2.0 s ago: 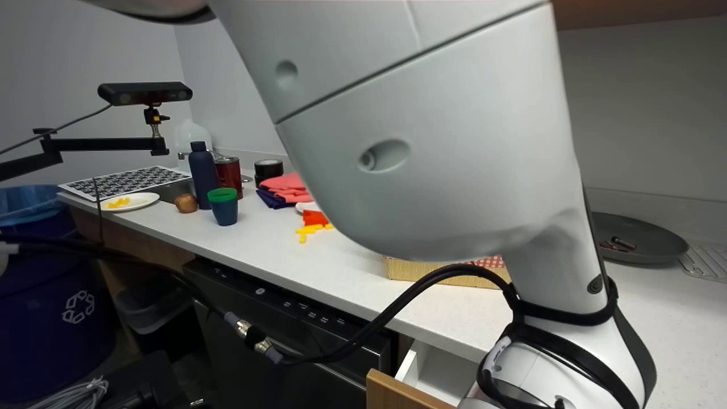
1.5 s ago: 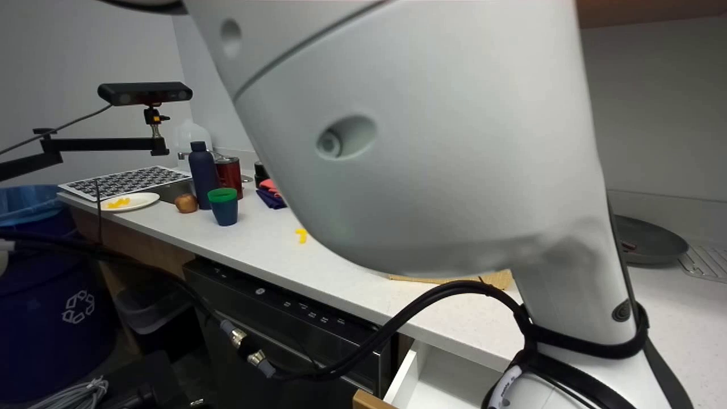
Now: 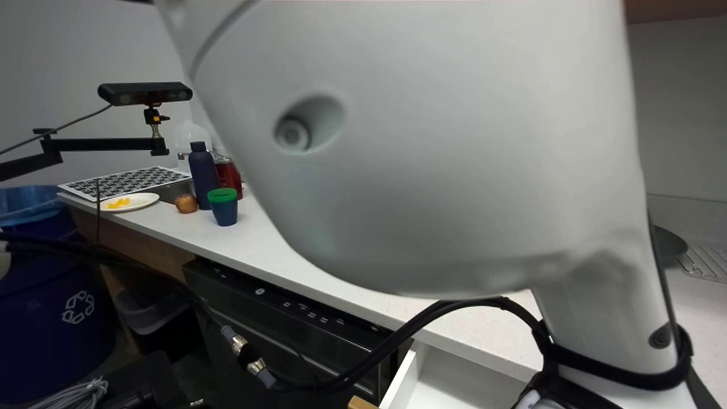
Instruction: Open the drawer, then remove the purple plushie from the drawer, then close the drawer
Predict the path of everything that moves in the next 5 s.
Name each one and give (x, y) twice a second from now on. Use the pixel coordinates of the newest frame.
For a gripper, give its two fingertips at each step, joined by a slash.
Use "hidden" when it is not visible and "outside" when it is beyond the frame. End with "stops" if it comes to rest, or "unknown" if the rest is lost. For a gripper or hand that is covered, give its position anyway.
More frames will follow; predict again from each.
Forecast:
white drawer with wooden front: (466, 389) (467, 389) (449, 389) (457, 387) (466, 384) (473, 383) stops

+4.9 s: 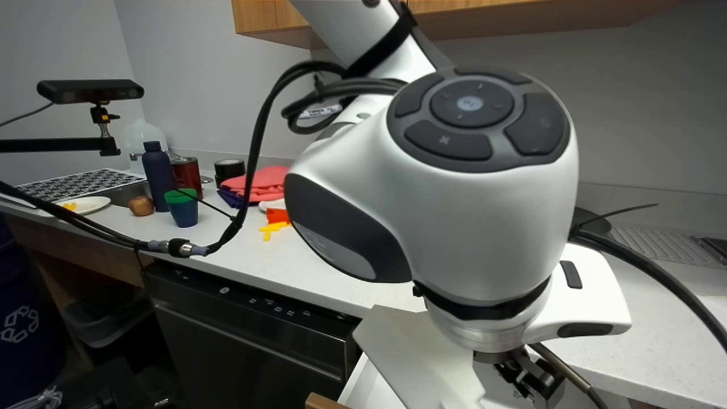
black robot gripper: (457, 384)/(538, 404) (479, 389)/(558, 408) outside outside outside outside outside outside outside outside outside

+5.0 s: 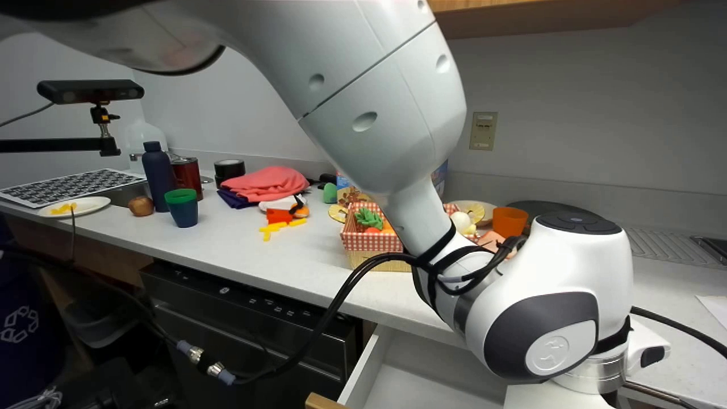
purple eggplant plushie: hidden hidden hidden hidden hidden hidden (521, 281) (490, 235) (459, 209) (437, 211) (428, 218)
black robot gripper: outside outside outside outside outside outside (507, 269)/(519, 269) (477, 226)/(489, 226) (448, 203)/(461, 204) (429, 205)/(443, 207) (416, 212)/(438, 216)

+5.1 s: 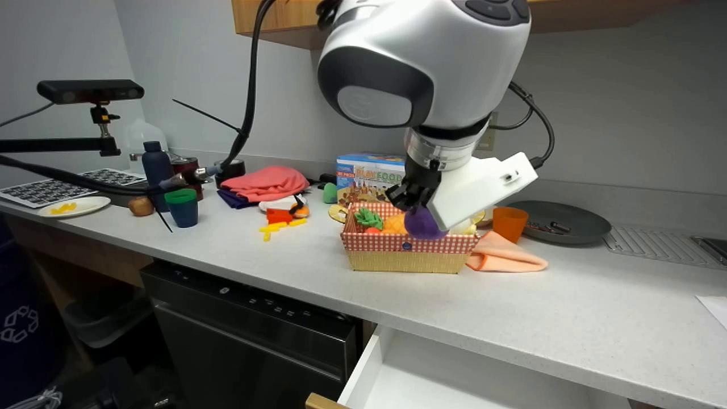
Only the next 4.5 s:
purple eggplant plushie: (426, 220) (419, 301) (383, 400) (378, 404) stops
black robot gripper: (412, 214)/(436, 218) (401, 217)/(454, 226) (400, 218)/(457, 227) (400, 218)/(457, 227) (399, 220)/(457, 228) (398, 223)/(457, 229) (402, 237)/(461, 235) (403, 271)/(464, 265) (397, 315)/(461, 321) (387, 347)/(454, 360)

